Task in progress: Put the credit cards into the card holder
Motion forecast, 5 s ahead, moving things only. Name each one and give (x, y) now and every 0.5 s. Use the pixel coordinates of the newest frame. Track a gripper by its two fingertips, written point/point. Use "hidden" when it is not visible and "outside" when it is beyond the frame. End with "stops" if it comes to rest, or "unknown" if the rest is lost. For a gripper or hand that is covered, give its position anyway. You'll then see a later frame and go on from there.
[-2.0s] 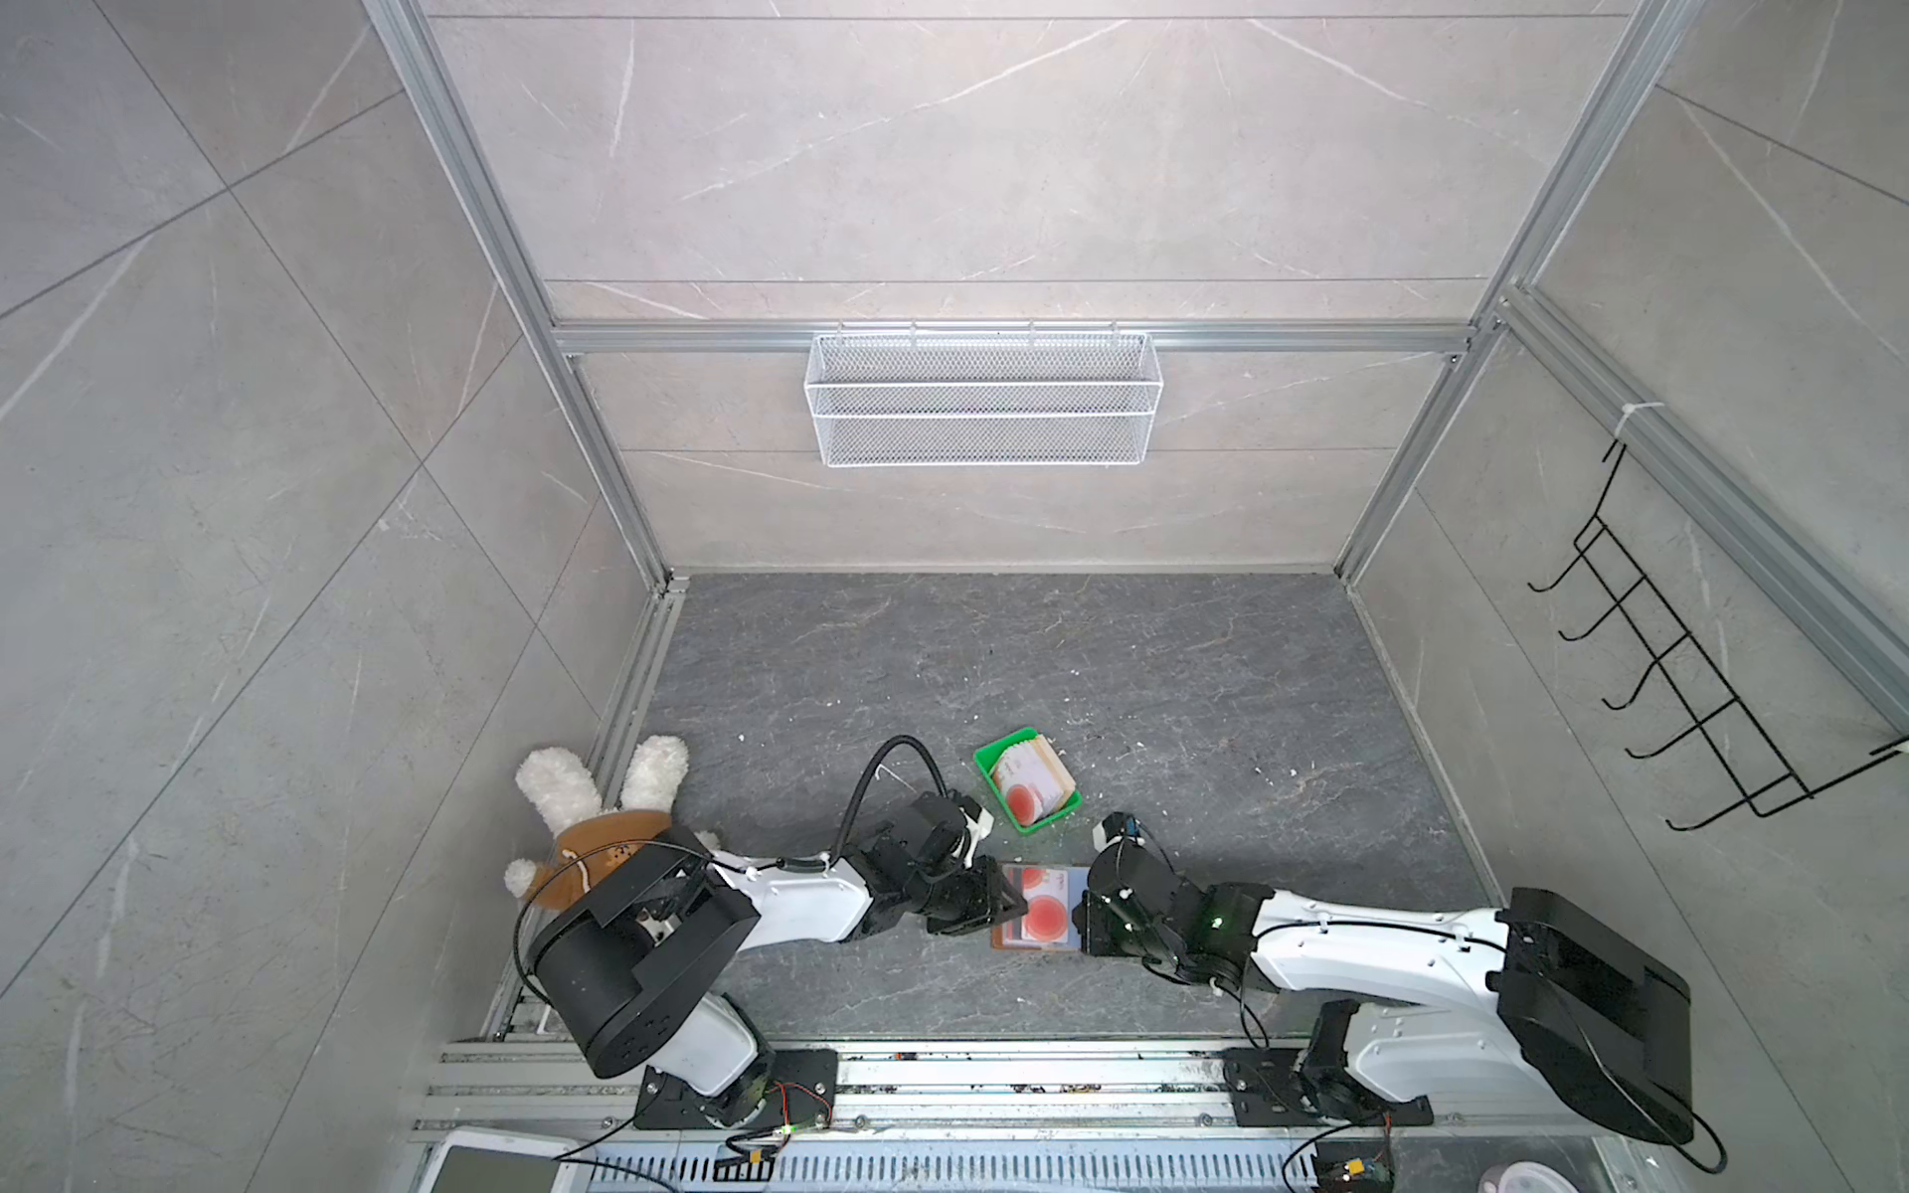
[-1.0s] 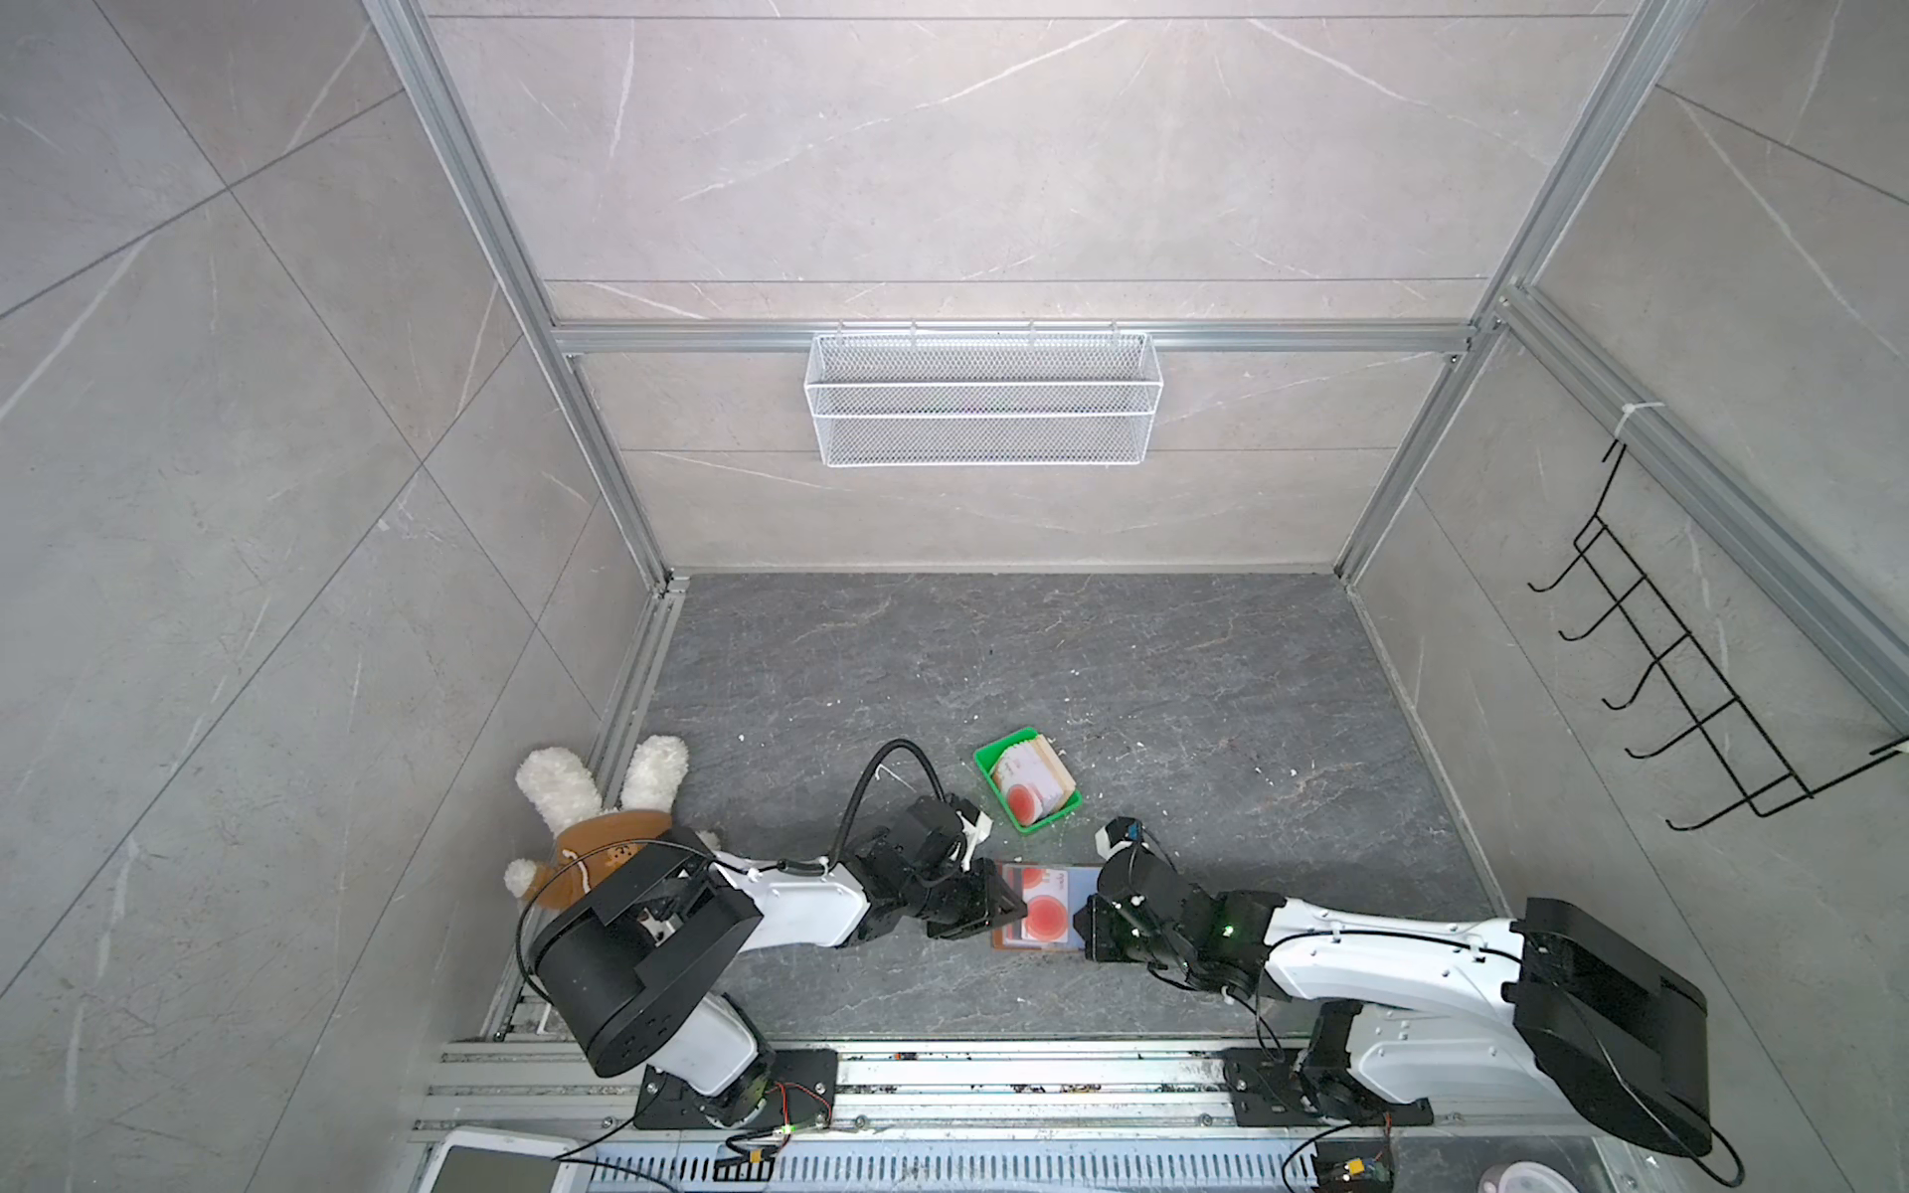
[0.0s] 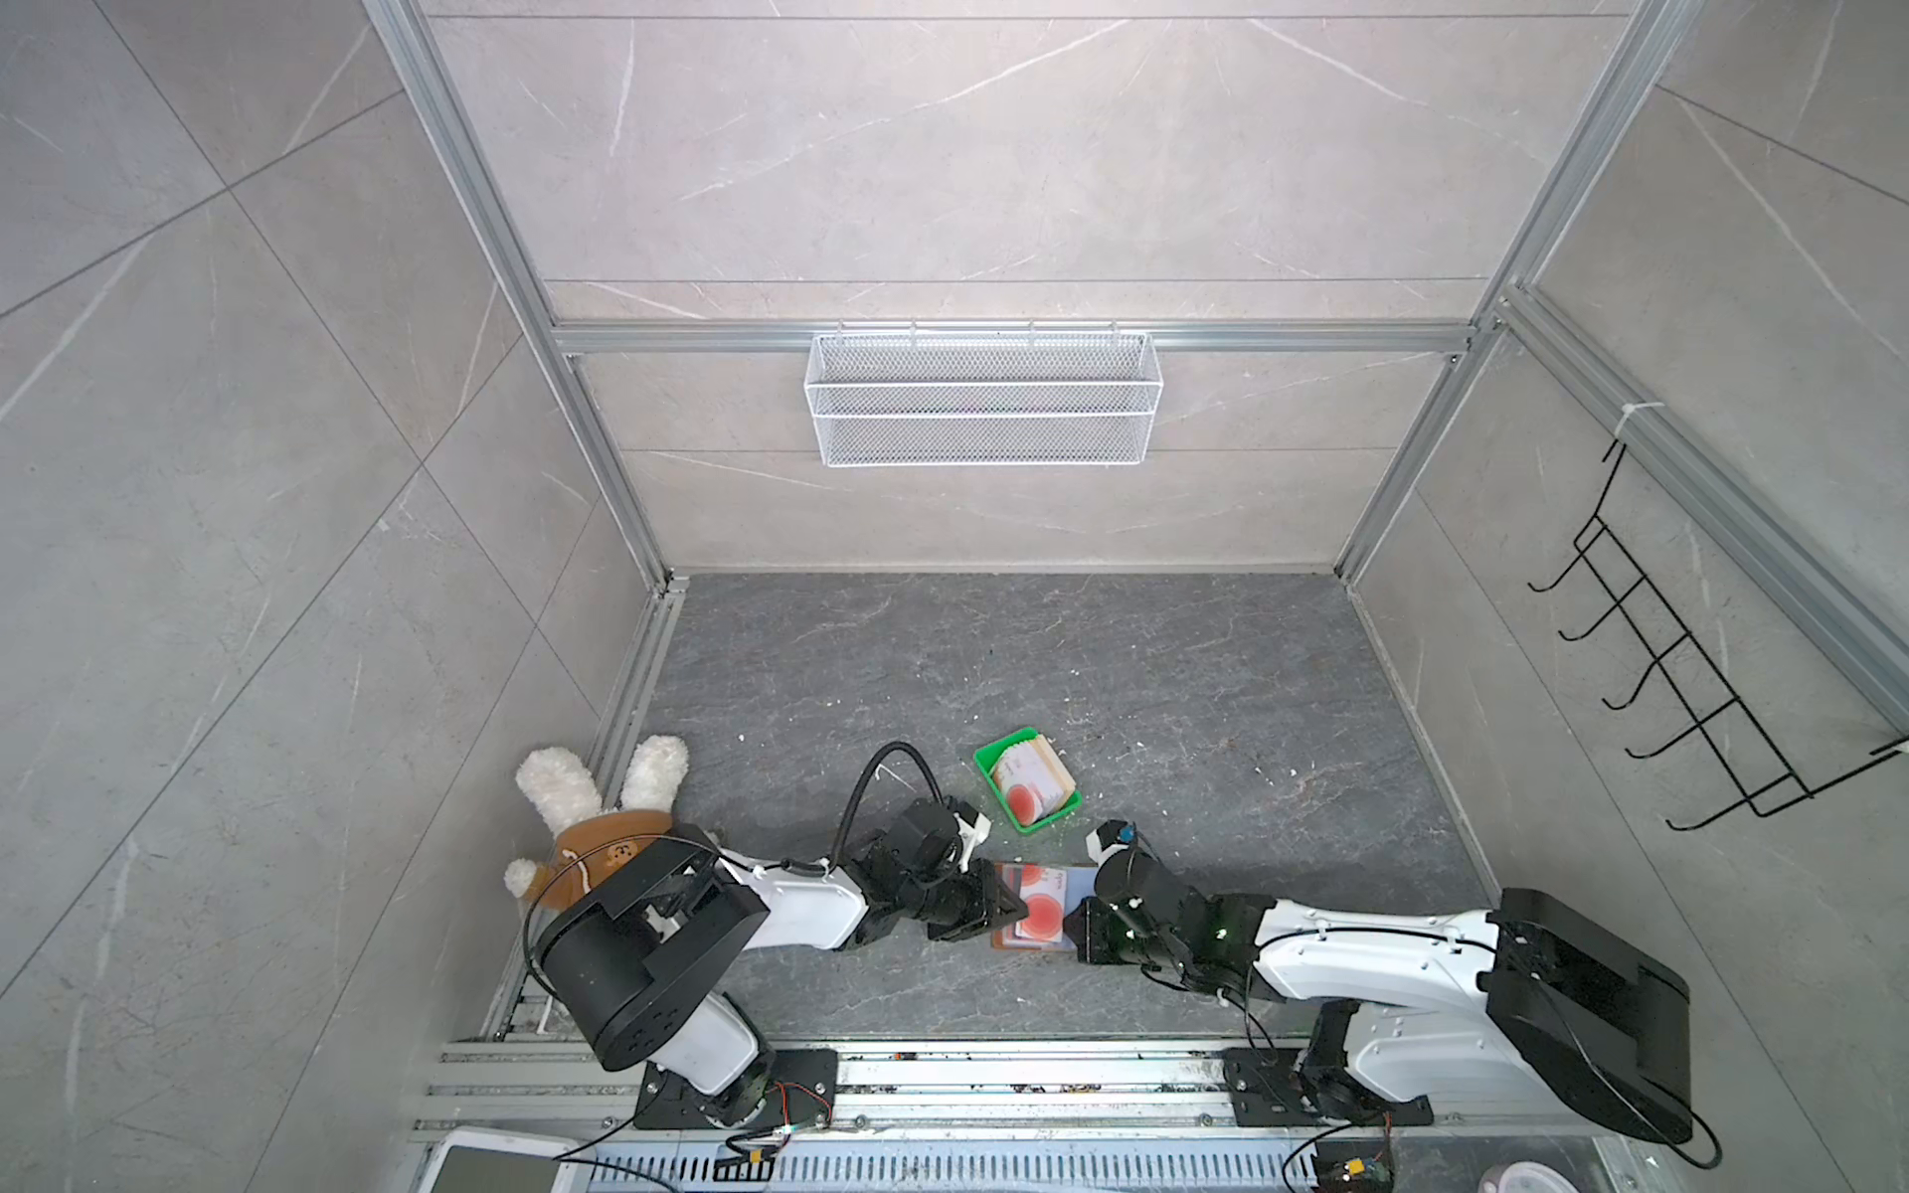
right gripper: (1065, 919)/(1071, 937) (1062, 919)/(1068, 937) (1072, 910)/(1076, 930) (1075, 907)/(1078, 928) (1071, 907)/(1074, 928) (1071, 907)/(1074, 928) (1071, 907)/(1074, 928) (1074, 898)/(1080, 919) (1106, 900)/(1112, 921) stops

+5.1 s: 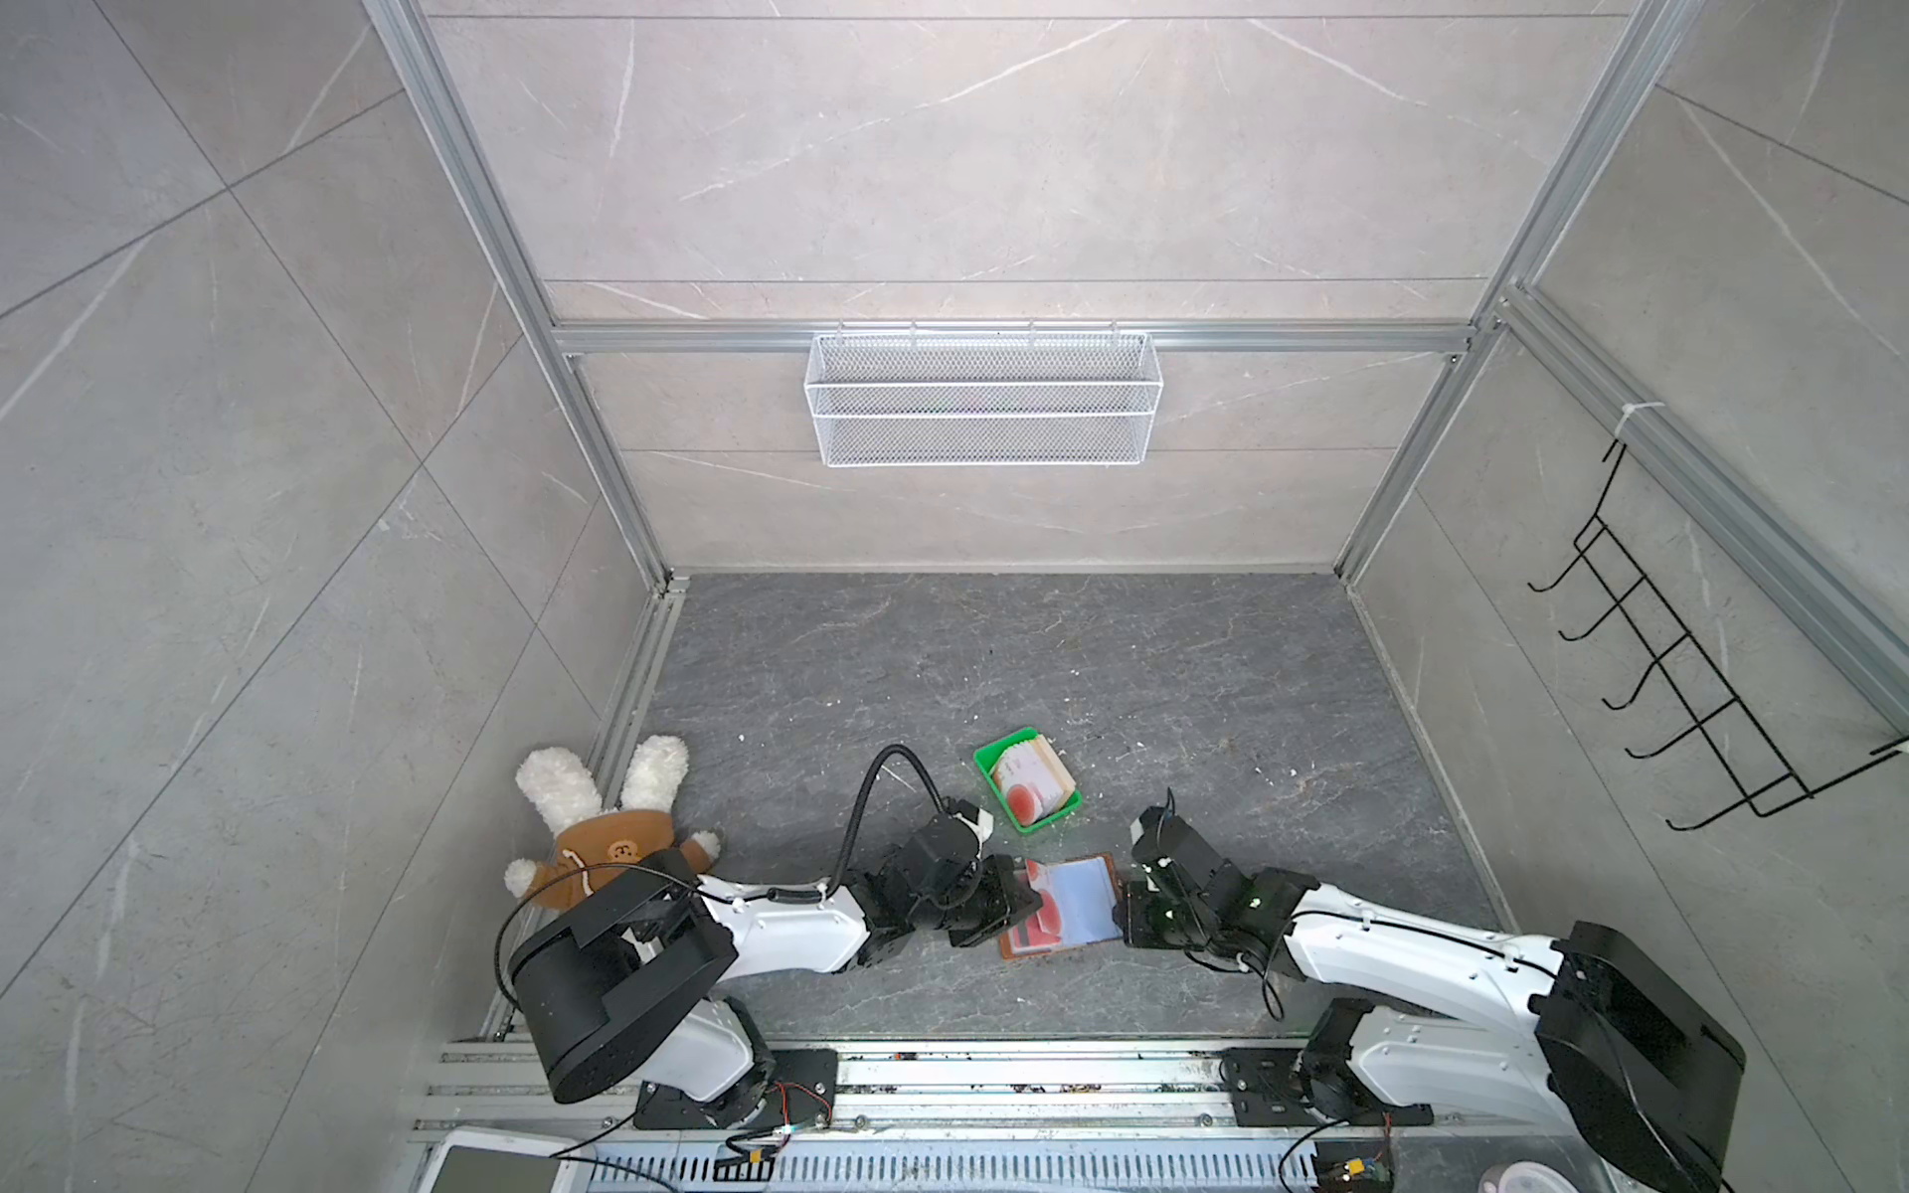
white card with red spot: (1035, 907) (1037, 907) (1042, 907) (1048, 907) (1053, 906) (1067, 904) (1075, 904) stops

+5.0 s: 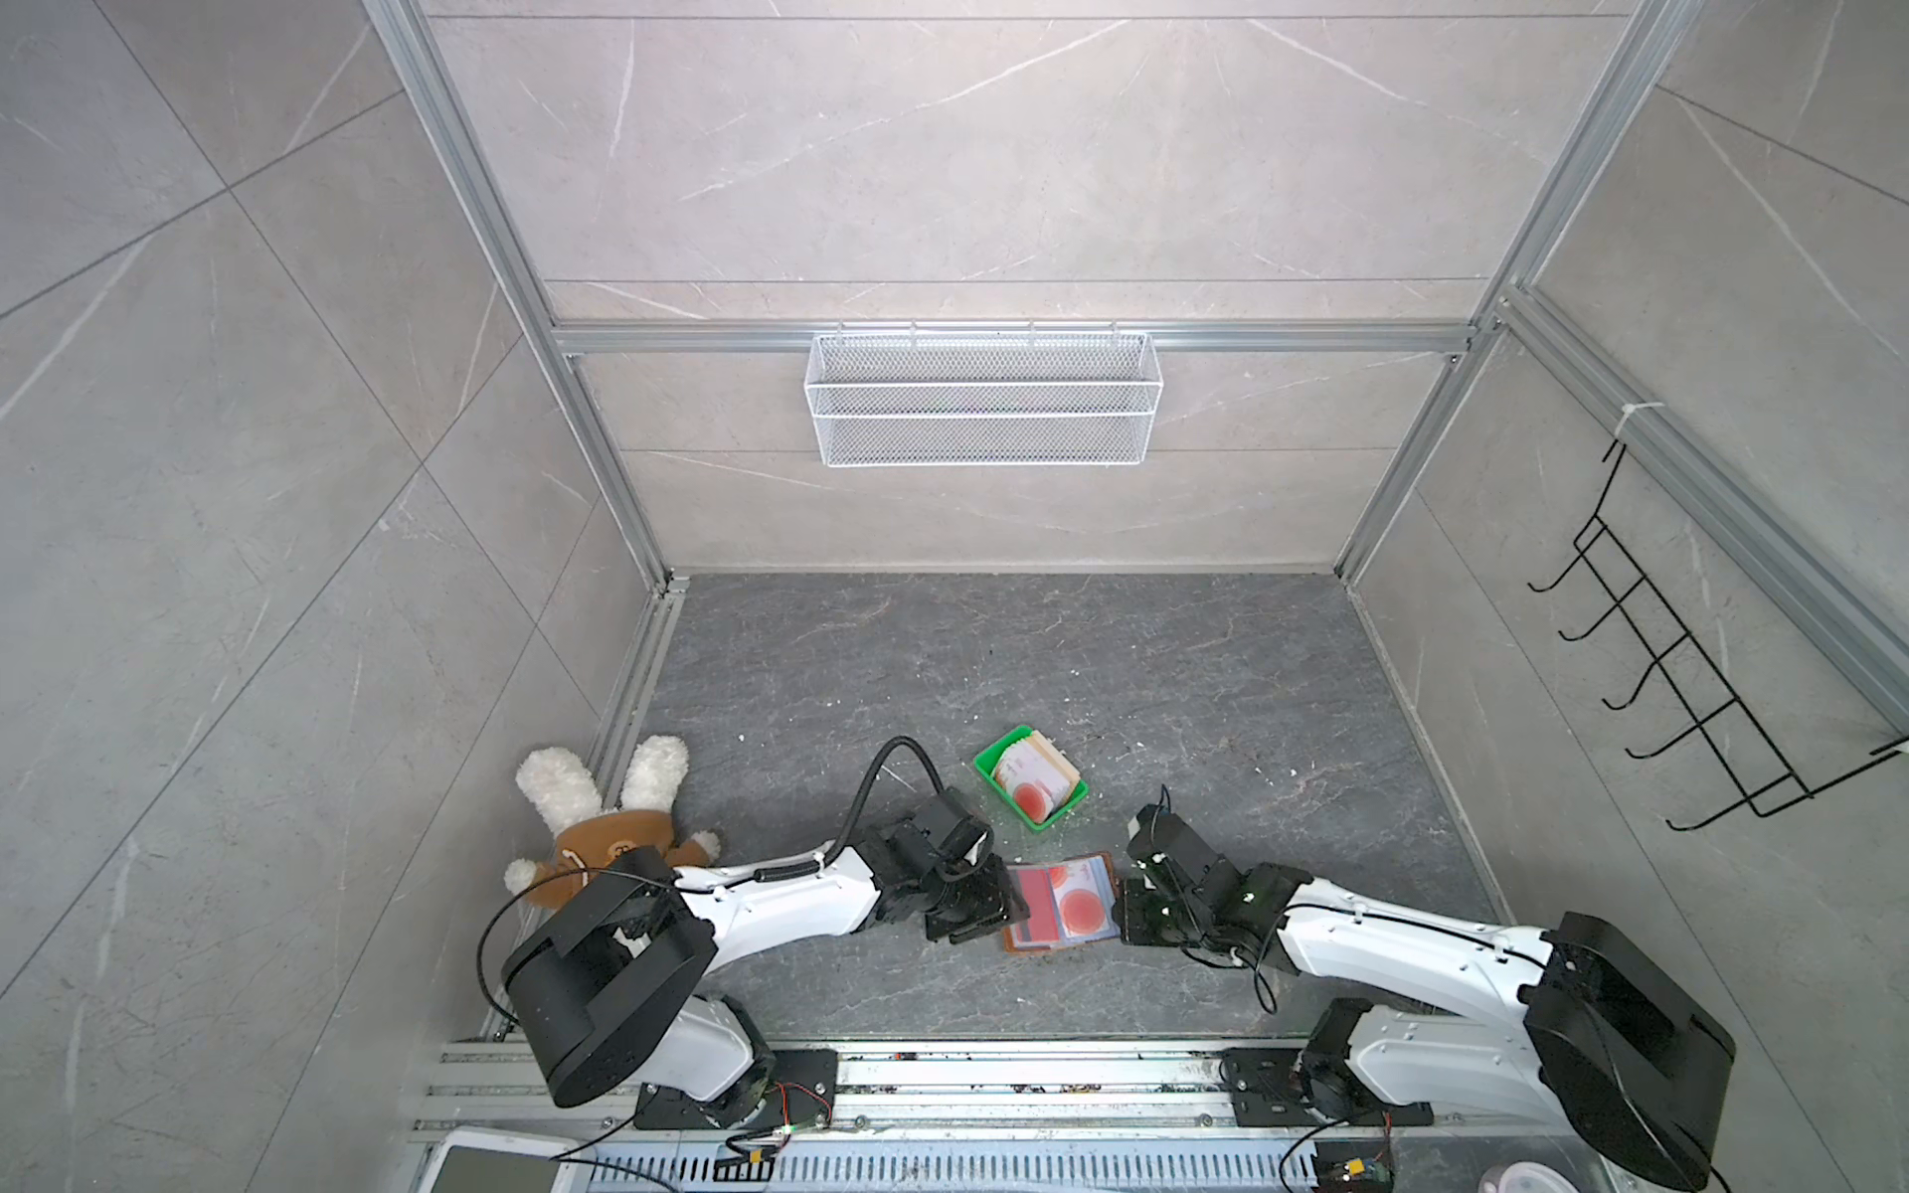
brown leather card holder: (1062, 904) (1085, 899) (1101, 895) stops
left gripper: (1014, 922)/(1026, 907) (1063, 902)/(1075, 885) (1096, 903)/(1105, 885) (1104, 913)/(1110, 895) stops
right gripper: (1116, 904)/(1122, 925) (1116, 906)/(1122, 927) (1129, 905)/(1132, 926) (1139, 880)/(1142, 904) (1135, 877)/(1137, 904) stops

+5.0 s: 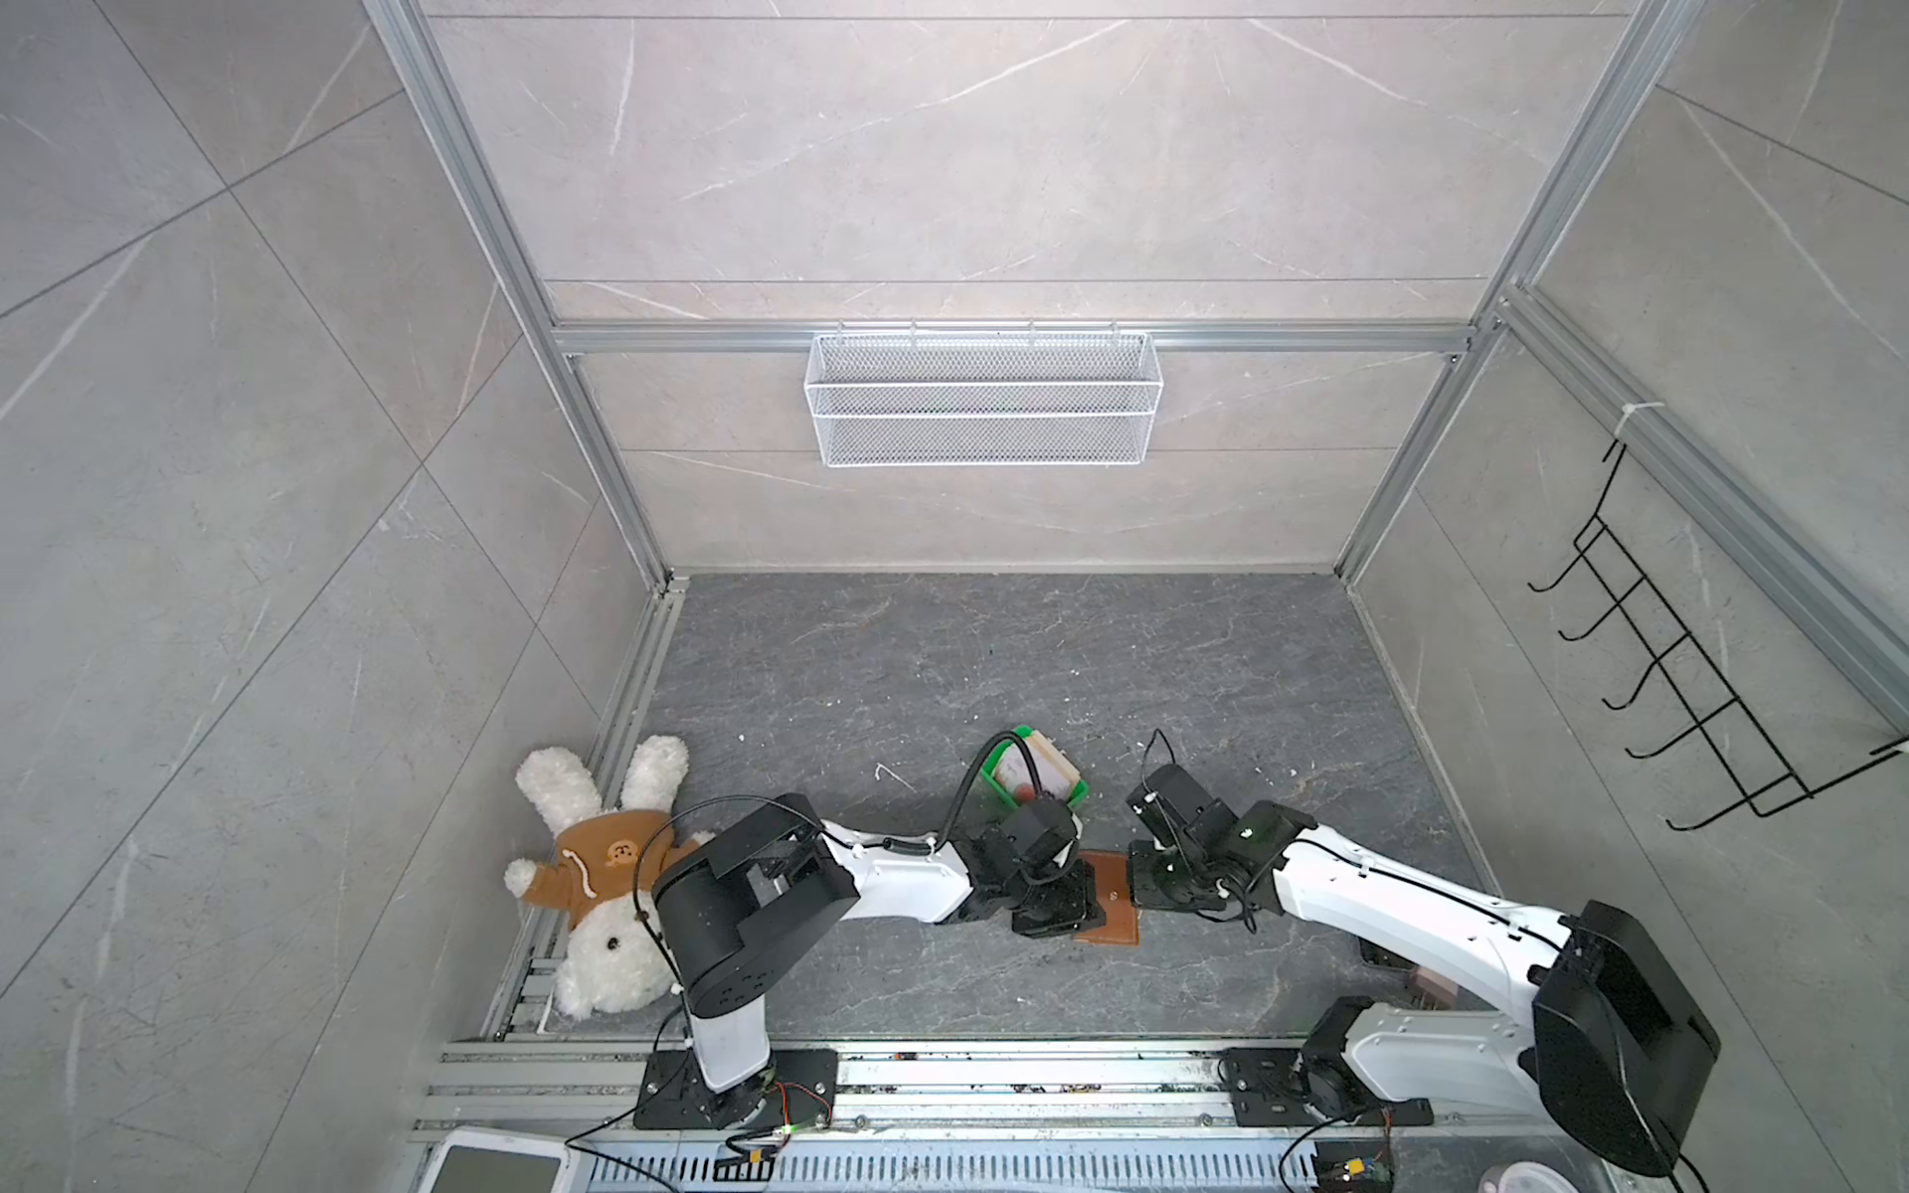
left gripper: (1101, 922)/(1104, 907) (1104, 925)/(1107, 910) (1104, 925)/(1107, 910) (1104, 925)/(1107, 910) (1104, 926)/(1107, 911) (1099, 928)/(1102, 913) (1075, 930)/(1078, 913) (1065, 931)/(1068, 913) (1046, 911)/(1056, 894) (957, 828)/(969, 803) (891, 805)/(898, 777)
right gripper: (1127, 868)/(1134, 895) (1127, 868)/(1134, 895) (1124, 869)/(1131, 895) (1111, 871)/(1117, 898) (1102, 871)/(1110, 898) (1094, 871)/(1102, 898) (1090, 871)/(1097, 898) (1084, 871)/(1090, 898) (1078, 869)/(1084, 895) (1101, 782)/(1102, 816) (1142, 757)/(1139, 792)

